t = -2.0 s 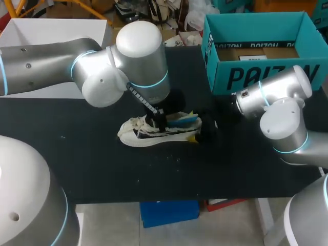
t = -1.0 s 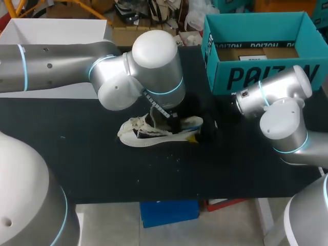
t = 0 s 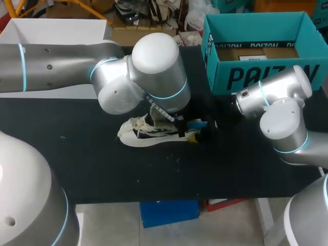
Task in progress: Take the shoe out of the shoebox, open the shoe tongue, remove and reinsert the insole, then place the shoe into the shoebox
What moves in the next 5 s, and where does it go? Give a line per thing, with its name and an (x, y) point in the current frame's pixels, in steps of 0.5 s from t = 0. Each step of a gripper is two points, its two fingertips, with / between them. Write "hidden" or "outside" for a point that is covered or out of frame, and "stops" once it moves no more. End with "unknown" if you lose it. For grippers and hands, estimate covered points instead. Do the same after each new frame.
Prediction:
blue and white insole: (173, 127) (185, 113) (191, 102) (187, 93) (186, 85) (189, 67) (190, 48) (190, 44) stops
robot's left gripper: (187, 130)/(187, 131) (193, 117)/(193, 118) (196, 91)/(196, 92) (190, 86)/(189, 87) (184, 72)/(184, 72) (186, 54)/(185, 55) (185, 33)/(185, 34) (185, 28)/(185, 29) stops
robot's right gripper: (186, 139)/(185, 122) (186, 139)/(185, 122) (186, 139)/(185, 122) (186, 139)/(185, 122) (186, 139)/(185, 122) (186, 139)/(185, 122) (186, 139)/(185, 122) (190, 141)/(188, 122) (200, 133)/(197, 116) (196, 133)/(194, 113) (194, 134)/(190, 114)

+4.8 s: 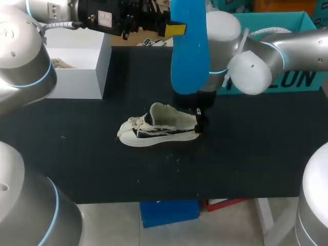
robot's right gripper: (195, 133)/(192, 113) (192, 134)/(188, 115) (187, 132)/(180, 113) (186, 132)/(179, 112) (190, 135)/(184, 115) (193, 137)/(187, 118) (201, 133)/(193, 114) (195, 117)/(191, 99) (178, 120)/(173, 102) (168, 121)/(163, 104) (162, 116)/(161, 112)

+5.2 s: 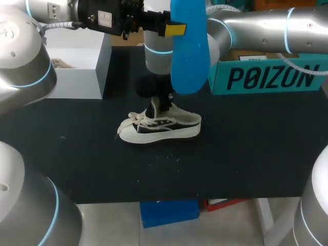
black and cream sneaker: (159, 124) (167, 113) (176, 102) (175, 106) (172, 110) (169, 113) stops
blue and white insole: (190, 44) (190, 44) (190, 44) (190, 44) (190, 44) (190, 44) (190, 44) (190, 44) (190, 44) (190, 44) (201, 68)
robot's left gripper: (185, 28)/(185, 29) (185, 28)/(185, 29) (185, 28)/(185, 29) (185, 28)/(185, 29) (185, 28)/(185, 29) (185, 28)/(185, 29) (185, 28)/(185, 29) (185, 28)/(185, 29) (185, 28)/(185, 29) (185, 28)/(185, 29) (199, 60)/(199, 62)
robot's right gripper: (162, 114)/(162, 114) (165, 109)/(165, 109) (181, 92)/(181, 92) (181, 97)/(181, 97) (177, 103)/(178, 103) (175, 109)/(176, 109) (168, 102)/(185, 102) (175, 89)/(198, 94) (181, 88)/(199, 97) (186, 83)/(198, 96) (191, 84)/(197, 97)

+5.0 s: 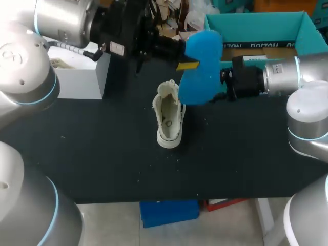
blue and white insole: (201, 68) (199, 79) (205, 95) (196, 122) (189, 138) (182, 149) (165, 145) (161, 140) (162, 135) (158, 122) (160, 105)
robot's left gripper: (199, 60)/(199, 62) (198, 79)/(197, 81) (206, 91)/(206, 93) (192, 124)/(191, 126) (183, 143)/(183, 145) (179, 160)/(179, 161) (158, 155)/(158, 156) (157, 151)/(157, 152) (159, 149)/(159, 150) (153, 137)/(153, 138) (156, 118)/(156, 119)

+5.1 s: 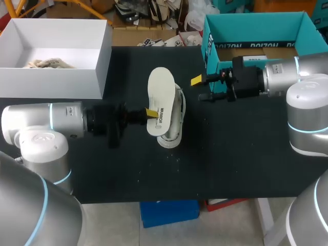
robot's left gripper: (158, 116)/(157, 117) (159, 113)/(159, 114) (159, 113)/(159, 114) (159, 113)/(159, 114) (155, 112)/(152, 119) (144, 101)/(129, 119) (146, 104)/(126, 120) (155, 102)/(132, 114) (161, 102)/(134, 111) (166, 101)/(138, 108) (170, 89)/(143, 96)
robot's right gripper: (191, 84)/(198, 97) (185, 85)/(191, 98) (168, 90)/(172, 98) (162, 93)/(165, 99) (162, 96)/(163, 96) stops

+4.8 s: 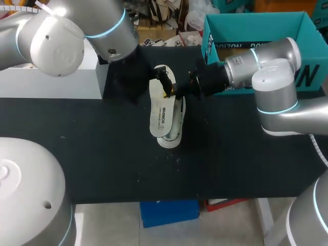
robot's left gripper: (169, 96)/(142, 103) (170, 78)/(144, 84) (170, 61)/(145, 67) (176, 58)/(150, 63) (174, 79)/(147, 85) (169, 101)/(142, 107) (165, 101)/(139, 112) (148, 97)/(129, 113) (142, 106)/(131, 123) (137, 111)/(137, 126) (145, 105)/(149, 117)

